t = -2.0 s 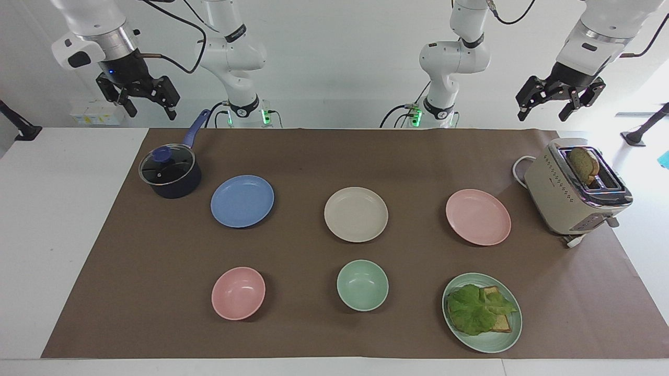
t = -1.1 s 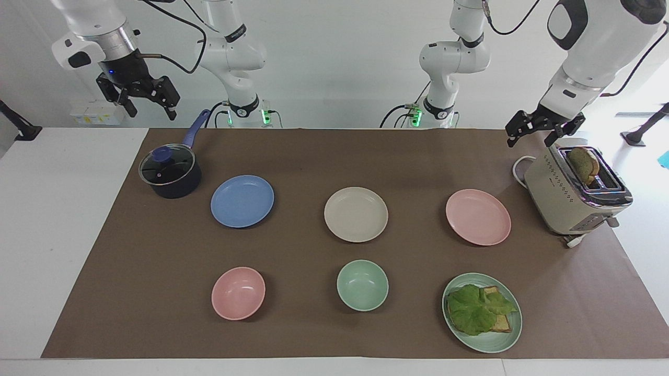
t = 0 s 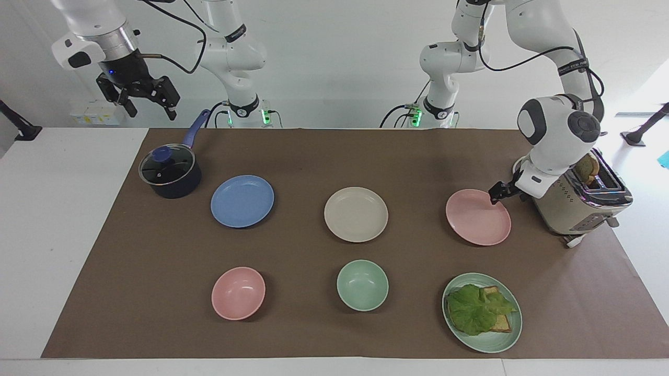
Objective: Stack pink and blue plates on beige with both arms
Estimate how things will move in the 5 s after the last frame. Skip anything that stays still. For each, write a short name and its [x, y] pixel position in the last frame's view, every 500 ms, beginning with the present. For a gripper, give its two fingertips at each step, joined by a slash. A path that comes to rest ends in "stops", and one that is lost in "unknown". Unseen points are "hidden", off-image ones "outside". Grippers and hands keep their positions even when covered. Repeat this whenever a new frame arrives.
pink plate: [478, 217] [478, 217] [478, 217] [475, 216] [475, 208] [457, 194] [395, 192] [375, 194] [362, 206] [357, 212] [356, 213]
right gripper: [492, 204]/[503, 198] [490, 210]/[499, 205] [492, 210]/[497, 206] [496, 207]/[499, 205] [500, 197]/[503, 195] [482, 182]/[485, 180] [421, 179]/[425, 176] [402, 180]/[405, 178] [385, 190]/[388, 189] [377, 194]/[382, 193] [387, 198]/[393, 193]

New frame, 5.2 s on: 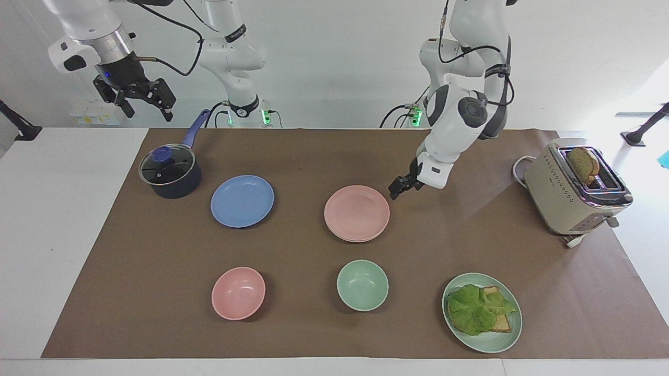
blue plate: [243, 201] [243, 201] [243, 201] [243, 201] [243, 200] [243, 198] [268, 201] [308, 203] [355, 202] [359, 208] [357, 211]
left gripper: [131, 117]/[169, 121] [139, 147]/[176, 147] [165, 188]/[200, 183] [195, 204]/[222, 199] [203, 203]/[220, 199] [208, 200]/[215, 197] [233, 202]/[238, 199] [275, 201]/[279, 197] [322, 199]/[326, 195] [326, 203]/[334, 200] [320, 203]/[334, 202]
right gripper: [392, 198]/[398, 193] [427, 192]/[445, 185] [481, 172]/[512, 166] [516, 147]/[554, 144] [523, 136]/[561, 134] stops

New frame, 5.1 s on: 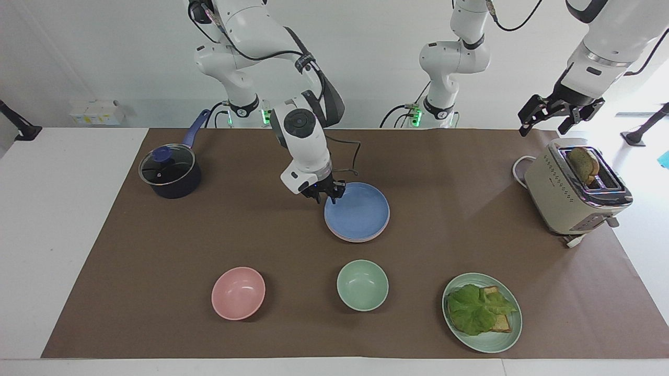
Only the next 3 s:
left gripper: [319, 203]/[334, 203] [286, 201]/[316, 203] [217, 181]/[253, 186] [167, 144]/[205, 149] [144, 121]/[184, 126] stops

